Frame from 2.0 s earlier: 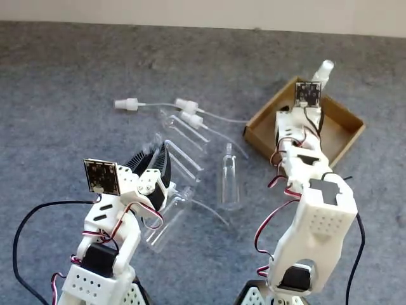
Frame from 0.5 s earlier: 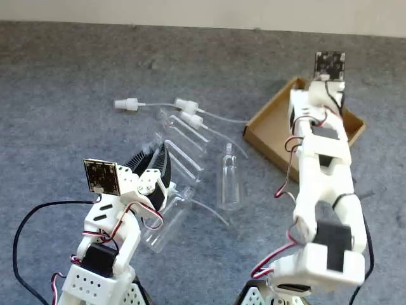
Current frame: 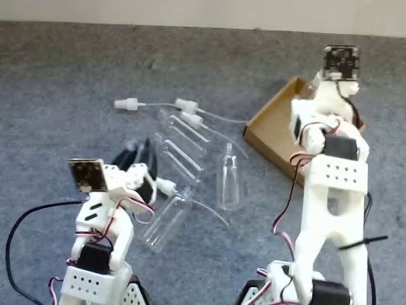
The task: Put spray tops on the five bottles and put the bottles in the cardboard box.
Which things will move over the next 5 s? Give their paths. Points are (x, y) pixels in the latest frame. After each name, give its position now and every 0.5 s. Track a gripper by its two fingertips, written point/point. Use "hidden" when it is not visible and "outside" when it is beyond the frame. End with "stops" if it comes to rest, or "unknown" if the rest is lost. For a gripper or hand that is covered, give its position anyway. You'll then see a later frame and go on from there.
clear plastic bottle: (229, 180) (229, 180) (229, 180) (227, 181) (233, 178) (239, 183) (242, 183) (240, 183) (236, 186) hidden hidden
left gripper: (134, 144)/(148, 138) (115, 141)/(127, 134) (113, 140)/(124, 133) (113, 140)/(124, 133) (113, 140)/(124, 133) (116, 141)/(128, 135) (118, 142)/(130, 136) (119, 142)/(131, 136) (119, 142)/(131, 136) (119, 142)/(131, 136) (121, 145)/(133, 141)
right gripper: (302, 105)/(343, 109) (251, 128)/(289, 123) (221, 161)/(255, 154) (213, 177)/(244, 171) (220, 178)/(248, 171) (230, 187)/(253, 176) (233, 191)/(254, 177) (229, 190)/(252, 175) (223, 191)/(247, 177) (221, 194)/(245, 179) (225, 184)/(252, 169)

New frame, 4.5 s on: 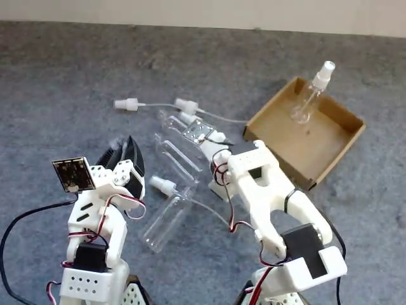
clear plastic bottle: hidden hidden hidden (255, 166) (254, 175) (254, 175) (254, 175) (254, 175) (254, 175) (241, 162) (230, 151)
white spray top with tube: (180, 196) (180, 196) (180, 196) (180, 196) (180, 196) (180, 196) (180, 197) (174, 202) (174, 171) (160, 140) (150, 113)
clear plastic bottle: (166, 221) (166, 221) (166, 221) (166, 221) (166, 221) (166, 221) (165, 223) (159, 231) (167, 234) stops
clear plastic bottle: (179, 160) (179, 160) (179, 160) (179, 160) (179, 160) (180, 159) (183, 157) (183, 156) (188, 147) stops
clear plastic bottle: (185, 134) (185, 134) (185, 134) (185, 134) (185, 134) (185, 134) (186, 131) (187, 131) (191, 123) stops
white spray top with tube: (206, 129) (206, 129) (206, 129) (206, 129) (206, 129) (206, 129) (207, 128) (207, 128) (212, 119) stops
white spray top with tube: (202, 111) (202, 111) (202, 111) (202, 111) (202, 111) (202, 111) (202, 111) (202, 111) (206, 100) (207, 97) (207, 95)
left gripper: (119, 142)/(131, 136) (121, 145)/(133, 141) (122, 148)/(134, 146) (125, 160)/(138, 159) (135, 178)/(156, 176) (142, 194)/(179, 185) (148, 191)/(180, 182) (157, 184)/(171, 180) (159, 155)/(173, 151) (145, 117)/(161, 113) (135, 84)/(153, 80)
right gripper: (221, 195)/(245, 180) (225, 185)/(251, 169) (230, 174)/(258, 159) (238, 168)/(270, 157) (237, 178)/(269, 167) (237, 178)/(269, 167) (237, 178)/(269, 167) (237, 178)/(269, 167) (237, 178)/(269, 167) (224, 167)/(256, 154) (213, 155)/(246, 140)

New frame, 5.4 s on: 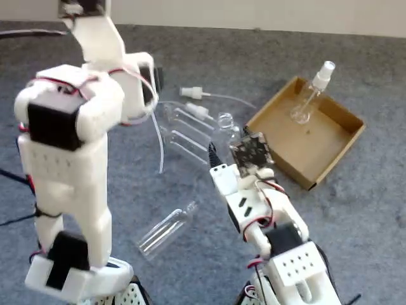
clear plastic bottle: (228, 144) (236, 153) (236, 159) (237, 162) (237, 162) (237, 162) (237, 162) (237, 162) (237, 163) (246, 160) (255, 151)
white spray top with tube: (151, 108) (178, 86) (213, 81) (233, 78) (233, 78) (232, 78) (233, 104) (235, 136) (237, 139) (247, 136) (258, 126)
left gripper: (138, 73)/(160, 70) (157, 55)/(192, 57) (194, 49)/(230, 53) (216, 46)/(252, 50) (216, 46)/(251, 51) (217, 47)/(249, 51) (219, 78)/(247, 83) (222, 113)/(248, 119) (220, 120)/(257, 136) (202, 128)/(239, 141) (182, 156)/(220, 166)
right gripper: (211, 142)/(246, 128) (216, 148)/(249, 135) (216, 153)/(251, 141) (217, 156)/(251, 146) (217, 156)/(251, 146) (217, 156)/(251, 146) (217, 156)/(251, 146) (217, 156)/(251, 145) (217, 156)/(252, 145) (227, 155)/(261, 144) (234, 140)/(273, 132)

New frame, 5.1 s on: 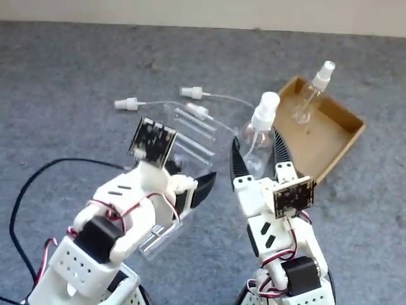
clear plastic bottle: (256, 149) (238, 150) (219, 151) (230, 147) (307, 130) (309, 117) (292, 113) (285, 111) (278, 110) (277, 110) (275, 119)
white spray top with tube: (261, 124) (250, 130) (238, 136) (252, 133) (327, 116) (327, 99) (304, 97) (294, 97) (285, 95) (284, 95) (282, 105)
left gripper: (178, 162)/(216, 172) (180, 161)/(219, 170) (182, 160)/(221, 168) (184, 157)/(223, 167) (174, 156)/(194, 156) (171, 158)/(185, 156) stops
right gripper: (235, 137)/(275, 130) (219, 141)/(262, 134) (203, 144)/(248, 138) (216, 139)/(262, 134) (294, 118)/(329, 125) (295, 103)/(327, 111) (275, 105)/(308, 109) (268, 107)/(301, 110) (263, 108)/(295, 111) (262, 108)/(295, 111) (262, 108)/(302, 114)

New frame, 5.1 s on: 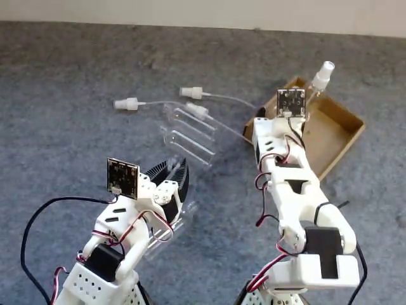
clear plastic bottle: (166, 232) (166, 232) (166, 232) (166, 232) (166, 232) (166, 232) (166, 232) (166, 232) (166, 232) (166, 232) (183, 218)
left gripper: (173, 159)/(186, 158) (170, 158)/(182, 156) (154, 151)/(165, 147) (109, 146)/(121, 140) (67, 163)/(77, 156) (68, 173)/(79, 169) (95, 183)/(109, 186) (126, 208)/(146, 225) (147, 222)/(173, 248) (153, 221)/(174, 247) (169, 206)/(202, 228)
right gripper: (262, 107)/(304, 114) (262, 102)/(305, 109) (263, 107)/(307, 111) (249, 116)/(294, 114) (213, 138)/(254, 123) (200, 164)/(239, 142) (215, 180)/(256, 162) (242, 187)/(286, 177) (259, 191)/(304, 186) (259, 191)/(304, 186) (263, 191)/(309, 186)

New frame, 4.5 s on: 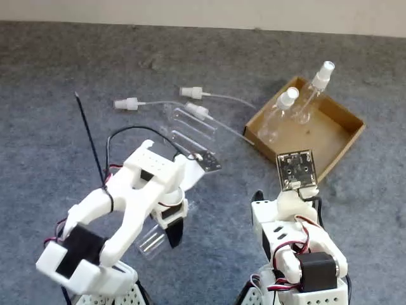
clear plastic bottle: (166, 232) (183, 218) (201, 204) (218, 190) (218, 190) (218, 190) (223, 188) (228, 187) (238, 197) hidden hidden
left gripper: (153, 221)/(174, 247) (169, 206)/(202, 228) (184, 190)/(230, 209) (200, 175)/(258, 189) (124, 165)/(209, 165) (86, 193)/(152, 189) (93, 196)/(139, 193) (100, 198)/(126, 197) (105, 196)/(120, 194) stops
right gripper: (259, 191)/(304, 186) (263, 191)/(309, 186) (267, 190)/(313, 187) (271, 189)/(317, 188) (250, 191)/(296, 192) (213, 183)/(252, 193) (214, 182)/(249, 192) (216, 180)/(246, 190) (224, 197)/(251, 193) (228, 211)/(253, 196) (225, 213)/(250, 197)

